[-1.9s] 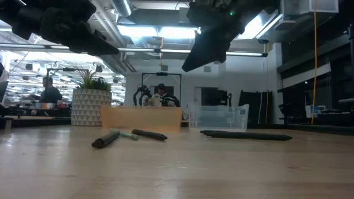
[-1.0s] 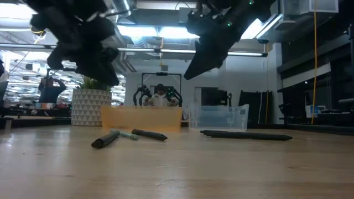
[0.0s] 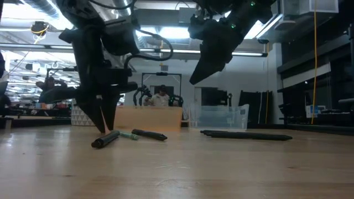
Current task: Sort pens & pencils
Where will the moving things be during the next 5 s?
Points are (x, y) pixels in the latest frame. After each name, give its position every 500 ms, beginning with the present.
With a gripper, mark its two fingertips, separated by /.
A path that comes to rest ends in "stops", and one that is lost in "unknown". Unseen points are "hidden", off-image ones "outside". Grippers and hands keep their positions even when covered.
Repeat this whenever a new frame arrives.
green pencil: (124, 134) (129, 134) (134, 134) (134, 134) (137, 134) (138, 134) (139, 133) (141, 133) (149, 133) stops
black pen: (149, 135) (149, 135) (149, 135) (149, 135) (149, 135) (155, 134) (160, 134) (165, 134) stops
robot's left gripper: (110, 131)/(104, 133) (119, 124)/(113, 126) (126, 123)/(121, 125) (127, 125)/(122, 128) (126, 134)/(119, 136) (122, 135)/(121, 135) (121, 135)/(120, 136) (120, 132)/(120, 133) (126, 114)/(126, 114) (139, 111)/(137, 111) (141, 126)/(135, 128)
robot's right gripper: (191, 83)/(191, 83) (191, 83)/(191, 83) (192, 83)/(192, 84) (192, 83)/(192, 84) (193, 84)/(193, 85) (194, 85)/(194, 85) (194, 85)/(195, 85) (195, 85)/(195, 86) (202, 95)/(202, 95) (204, 99)/(204, 99) (205, 98)/(205, 99)

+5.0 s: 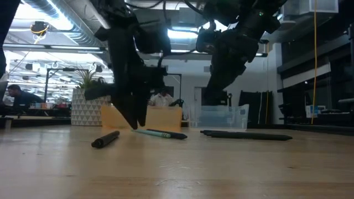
green pencil: (151, 133) (147, 133) (144, 133) (144, 133) (143, 133) (143, 132) (136, 128) (137, 114) (145, 95) (148, 90) (150, 88)
robot's left gripper: (141, 126)/(135, 128) (142, 132)/(135, 134) (138, 134)/(133, 135) (135, 142)/(130, 143) (133, 142)/(131, 143) (133, 138)/(131, 138) (129, 129)/(127, 129) (131, 114)/(130, 114) (140, 92)/(139, 92) (146, 85)/(146, 85) (148, 87)/(147, 87)
robot's right gripper: (205, 98)/(205, 99) (205, 98)/(205, 99) (205, 99)/(205, 99) (206, 98)/(206, 99) (206, 98)/(206, 99) (206, 98)/(206, 99) (209, 100)/(209, 101) (209, 100)/(209, 100) (218, 110)/(218, 111) stops

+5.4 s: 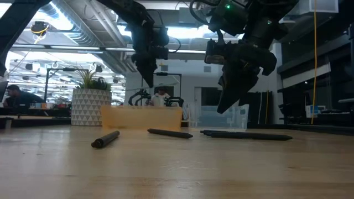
green pencil: (152, 87) (148, 99) (140, 109) (136, 117) (137, 124) stops
robot's left gripper: (151, 87)/(151, 86) (147, 99)/(146, 99) (140, 109)/(139, 109) (135, 114)/(134, 114) (141, 113)/(141, 113) (141, 111)/(141, 111) (157, 52)/(155, 50) (139, 32)/(136, 29) (120, 42)/(117, 40) (114, 54)/(111, 52) (113, 56)/(111, 54)
robot's right gripper: (219, 113)/(219, 113) (219, 113)/(219, 113) (217, 112)/(217, 112) (216, 111)/(215, 111) (216, 111)/(215, 111) (208, 105)/(208, 105) (192, 79)/(192, 80) (211, 27)/(210, 28) (235, 48)/(235, 50) (252, 79)/(251, 81) (248, 95)/(246, 102)

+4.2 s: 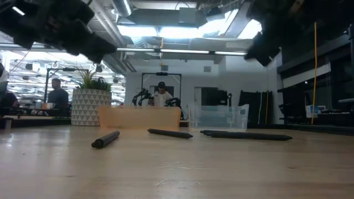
black pen: (235, 134) (235, 134) (235, 134) (235, 134) (235, 134) (235, 134) (235, 134) (230, 132) (216, 118) (209, 76) (214, 51)
robot's left gripper: (116, 49)/(113, 47) (113, 54)/(110, 52) (113, 56)/(111, 54) (112, 60)/(109, 58) (111, 63)/(108, 61) (110, 65)/(107, 63) (110, 65)/(107, 64) (109, 67)/(106, 65) (108, 70)/(105, 68) (106, 73)/(103, 72) (104, 76)/(101, 75)
robot's right gripper: (246, 58)/(245, 59) (251, 86)/(250, 89) (245, 105)/(244, 110) (237, 125)/(236, 126) (238, 129)/(236, 129) (240, 142)/(239, 140) (239, 142)/(239, 142) (237, 141)/(237, 140) (218, 124)/(218, 123) (210, 77)/(210, 78) (212, 52)/(213, 52)

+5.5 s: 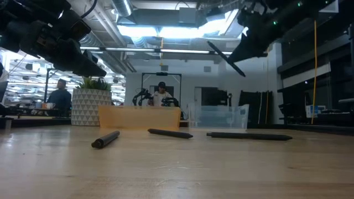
black pen: (226, 59) (228, 73) (224, 88) (221, 102) (222, 111) (223, 113) (220, 124) stops
robot's right gripper: (227, 62)/(227, 63) (229, 75)/(229, 76) (225, 89)/(226, 89) (220, 102)/(221, 102) (223, 112)/(224, 112) (225, 114)/(225, 114) (224, 114)/(224, 114) (213, 97)/(214, 98) (206, 81)/(207, 84) (214, 60)/(214, 63) (226, 56)/(225, 59)

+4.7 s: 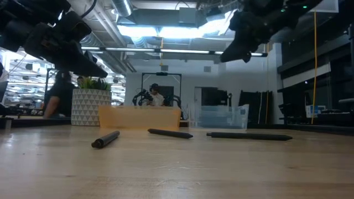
robot's left gripper: (106, 75)/(104, 74) (105, 70)/(102, 68) stops
robot's right gripper: (221, 58)/(221, 61) (226, 53)/(225, 56) (233, 53)/(231, 57) (246, 64)/(244, 68) (254, 93)/(254, 97) (248, 92)/(247, 96) (250, 99)/(249, 103) (258, 105)/(256, 107) (255, 123)/(253, 124) (259, 134)/(258, 134) (256, 135)/(254, 134)

